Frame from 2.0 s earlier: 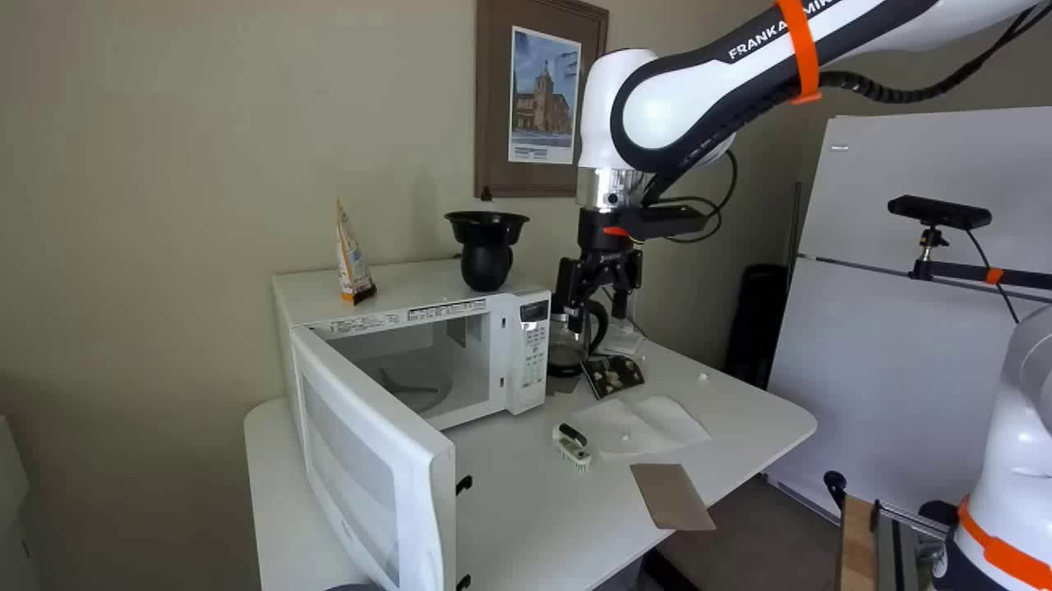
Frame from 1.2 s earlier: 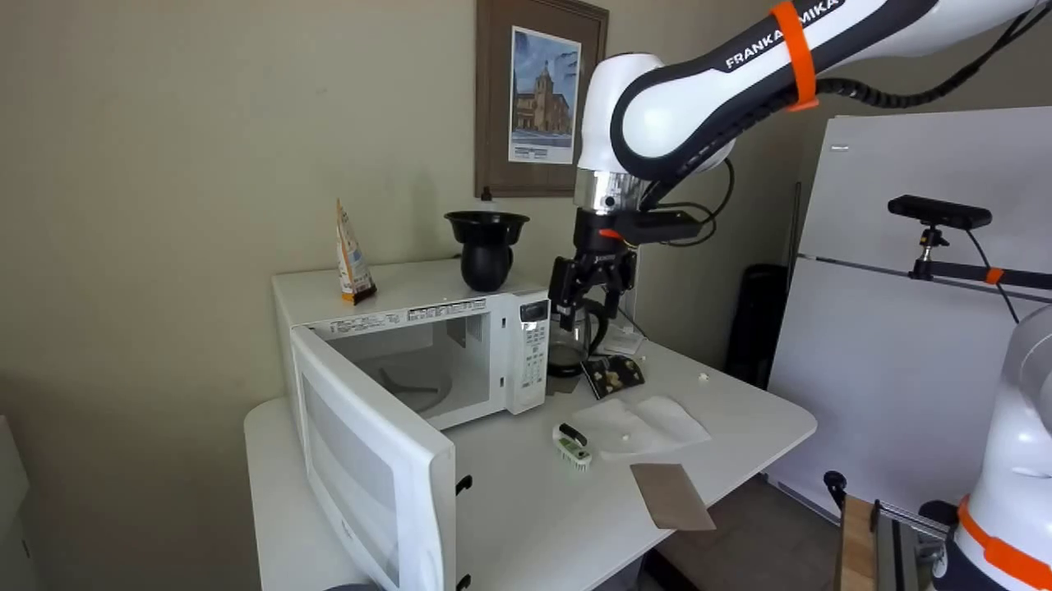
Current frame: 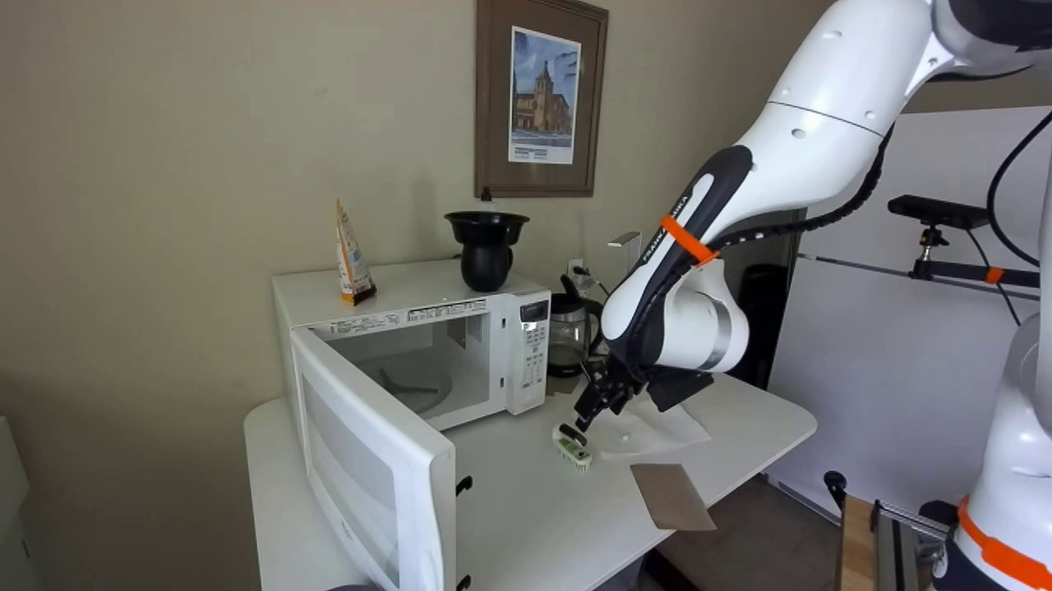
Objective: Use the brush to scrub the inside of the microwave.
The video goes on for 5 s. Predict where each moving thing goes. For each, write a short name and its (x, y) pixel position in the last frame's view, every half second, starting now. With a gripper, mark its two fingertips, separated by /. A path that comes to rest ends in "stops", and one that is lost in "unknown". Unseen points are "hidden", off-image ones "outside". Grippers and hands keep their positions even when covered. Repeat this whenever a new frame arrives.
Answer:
gripper: (611, 412)/(581, 429) (592, 413)/(560, 427) (588, 411)/(558, 426) (595, 429)/(568, 449) (601, 451)/(576, 473) (591, 451)/(565, 472) (586, 445)/(560, 465) (584, 444)/(558, 464) (573, 441)/(553, 455) stops

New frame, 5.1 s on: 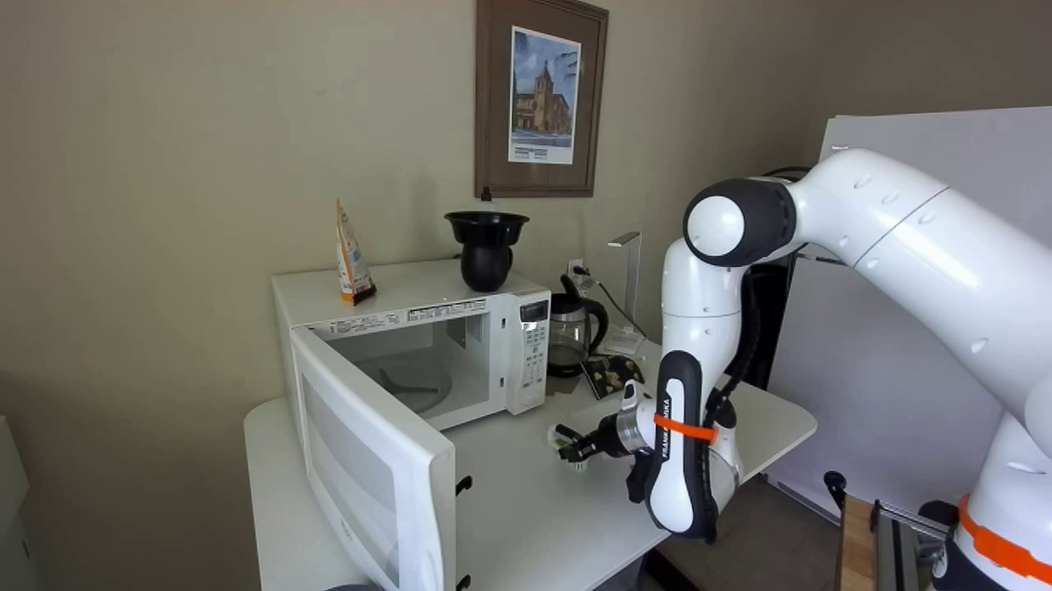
white scrub brush with black handle: (567, 447) (556, 428) (523, 398) (503, 385) (485, 374) (455, 374) (434, 376) (423, 378) (411, 381) stops
gripper: (573, 448)/(560, 456) (562, 431)/(550, 438) (526, 400)/(513, 407) (487, 377)/(471, 383) (493, 379)/(477, 385) (464, 379)/(447, 385) (428, 389)/(412, 396) (424, 399)/(407, 406) (417, 380)/(400, 386) stops

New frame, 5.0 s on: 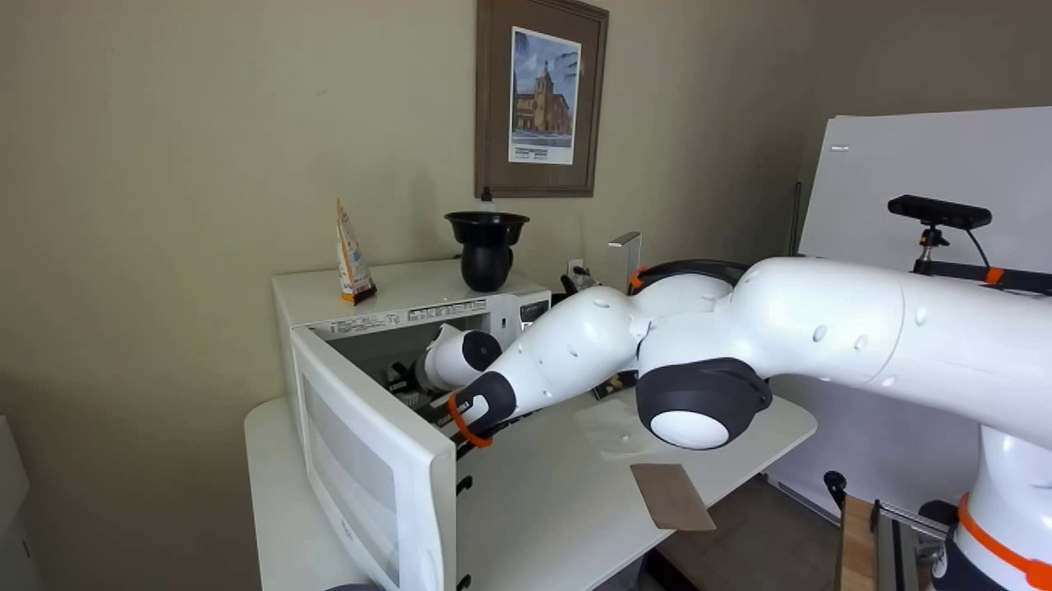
gripper: (410, 384)/(393, 390) (414, 385)/(397, 391) (416, 390)/(400, 397) (423, 388)/(407, 393) (413, 391)/(396, 397) (399, 396)/(383, 403) (437, 382)/(420, 387) (394, 400)/(377, 406) (424, 385)/(408, 391) (421, 388)/(404, 393) (389, 402)/(371, 407)

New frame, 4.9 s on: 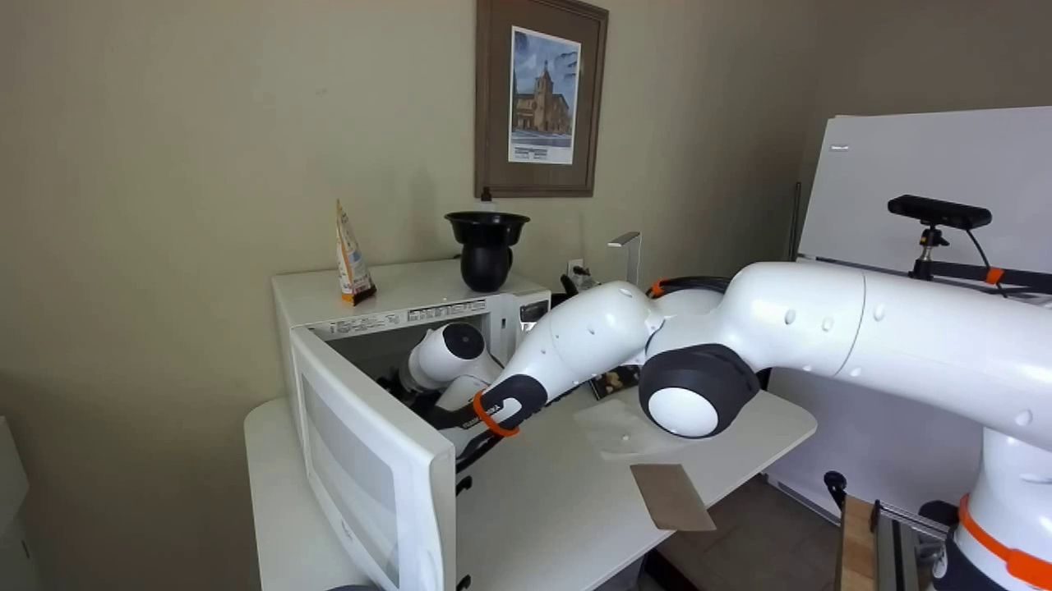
white scrub brush with black handle: (394, 387) (394, 387) (393, 386) (397, 383) (408, 387) (425, 387) (459, 389) (496, 389) hidden hidden hidden
gripper: (394, 399)/(377, 405) (392, 399)/(375, 404) (396, 398)/(378, 403) (402, 385)/(385, 389) (413, 388)/(397, 393) (429, 387)/(413, 394) (452, 395)/(436, 401) (540, 393)/(523, 397) (619, 383)/(600, 385) (663, 380)/(645, 380) (664, 383)/(646, 383)

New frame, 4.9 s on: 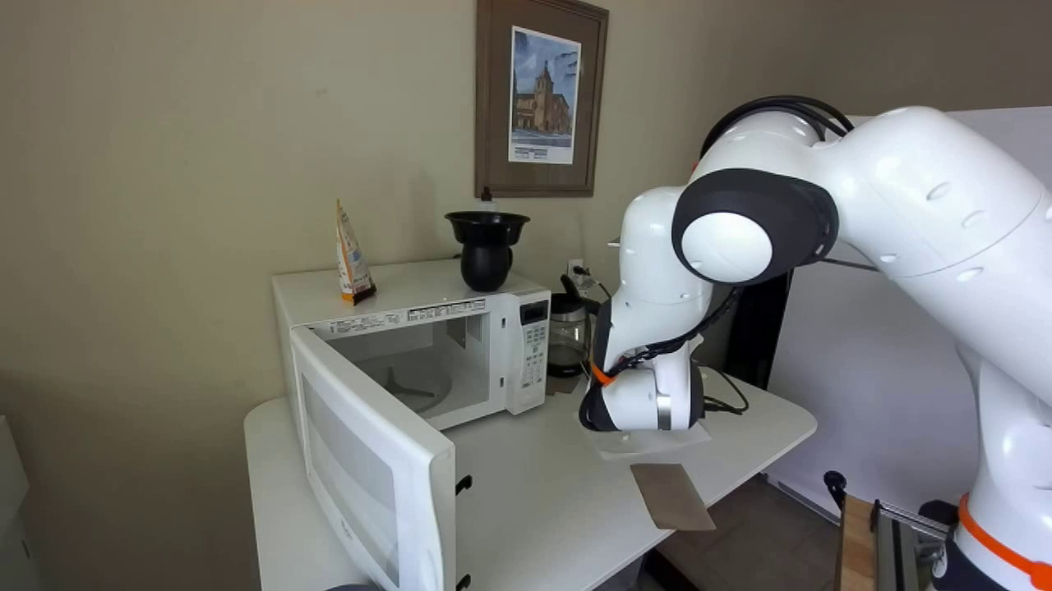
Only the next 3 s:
gripper: (664, 383)/(646, 383) (658, 384)/(640, 384) (654, 402)/(636, 402) (664, 413)/(646, 413) (673, 411)/(637, 415) (688, 407)/(653, 419) (692, 382)/(663, 398)

